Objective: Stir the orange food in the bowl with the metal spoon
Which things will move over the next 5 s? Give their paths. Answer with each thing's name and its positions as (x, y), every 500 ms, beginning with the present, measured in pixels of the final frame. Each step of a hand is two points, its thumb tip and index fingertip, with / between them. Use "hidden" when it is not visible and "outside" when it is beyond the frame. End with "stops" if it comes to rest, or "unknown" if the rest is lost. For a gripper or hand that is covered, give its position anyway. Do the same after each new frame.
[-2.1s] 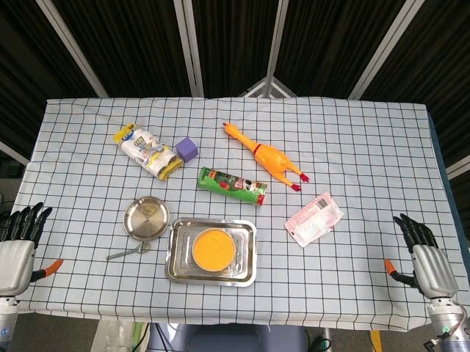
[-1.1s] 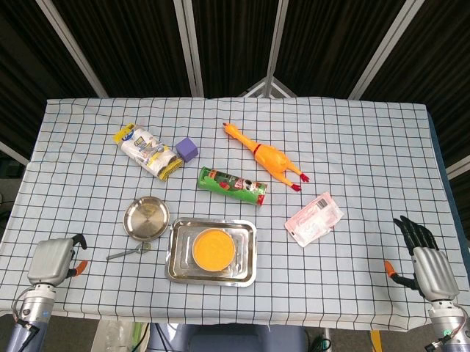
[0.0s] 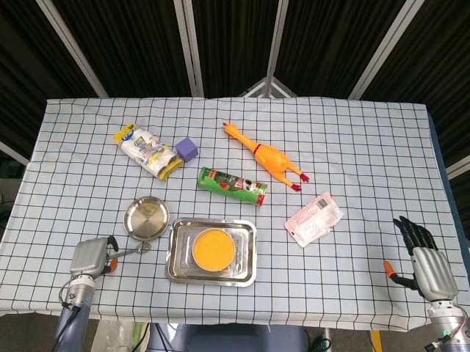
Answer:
metal spoon: (132, 251) (132, 251) (132, 251) (133, 255) (127, 252) (142, 240) (180, 243) (201, 246) stops
left robot hand: (115, 259)/(117, 250) (119, 259)/(120, 252) (120, 259)/(120, 252) (120, 259)/(120, 254) (114, 255)/(115, 250) (128, 242)/(129, 236) (164, 241)/(167, 235) (185, 245)/(187, 239) (187, 246)/(189, 241) (181, 244)/(183, 232) (181, 245)/(184, 235)

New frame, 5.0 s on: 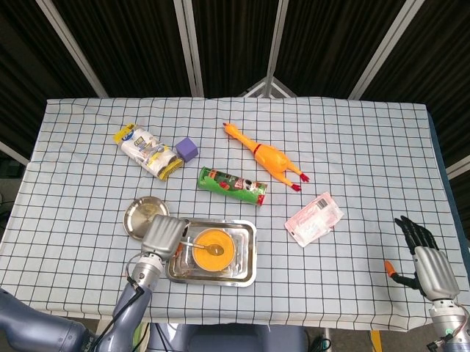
left robot hand: (181, 245)/(184, 235) (183, 246)/(186, 237) (185, 246)/(188, 239) (187, 246)/(190, 240) (188, 246)/(191, 241) (187, 246)/(190, 241) (187, 246)/(190, 241) (188, 246)/(190, 241) (188, 248)/(191, 242) (186, 246)/(189, 240) (184, 239)/(187, 233)

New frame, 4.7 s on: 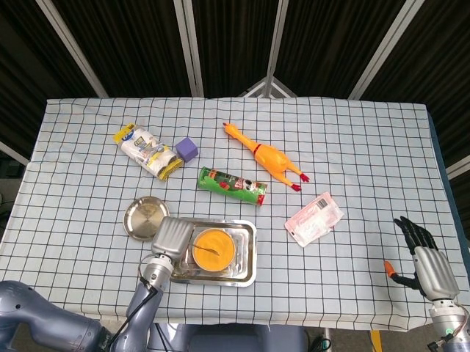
metal spoon: (200, 248) (198, 240) (199, 233) (203, 232) (206, 238) (207, 246) (205, 243) (205, 241) (204, 246) (200, 251) (198, 251)
left robot hand: (184, 244)/(187, 238) (184, 236)/(187, 230) (186, 230)/(189, 224) (193, 229)/(195, 223) (196, 235)/(199, 229) (197, 243)/(200, 238) (195, 240)/(198, 234) (194, 238)/(197, 232) (192, 243)/(195, 237) (188, 247)/(191, 241) (185, 248)/(188, 242)

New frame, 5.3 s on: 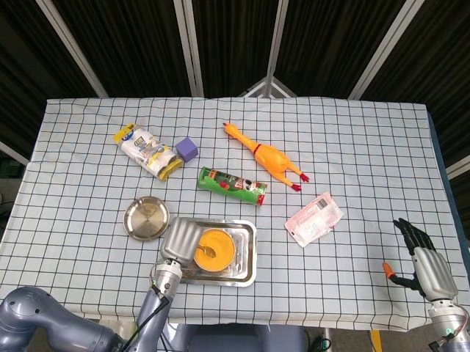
metal spoon: (198, 247) (203, 241) (192, 253) (192, 259) (197, 257) (201, 246) (195, 240) (197, 240) (199, 248) (196, 249) (193, 242)
left robot hand: (185, 244)/(188, 238) (190, 239)/(193, 233) (178, 250)/(181, 244) (177, 255)/(180, 249) (183, 254)/(186, 248) (186, 246)/(188, 240) (180, 240)/(182, 234) (182, 240)/(184, 234) (184, 247)/(186, 241) (181, 248)/(183, 242) (179, 241)/(181, 235)

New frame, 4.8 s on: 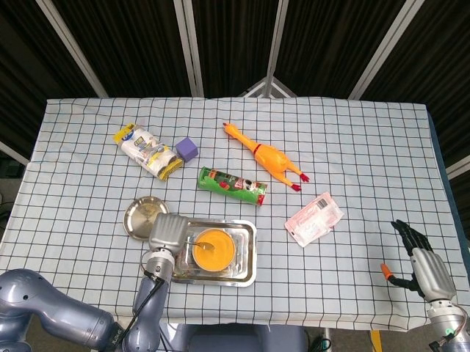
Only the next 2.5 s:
metal spoon: (195, 243) (191, 240) (166, 222) (138, 213) (134, 217) (136, 221)
left robot hand: (180, 243)/(182, 237) (177, 239)/(180, 233) (149, 223)/(150, 216) (119, 216)/(118, 211) (118, 220)/(117, 215) (121, 227)/(119, 215)

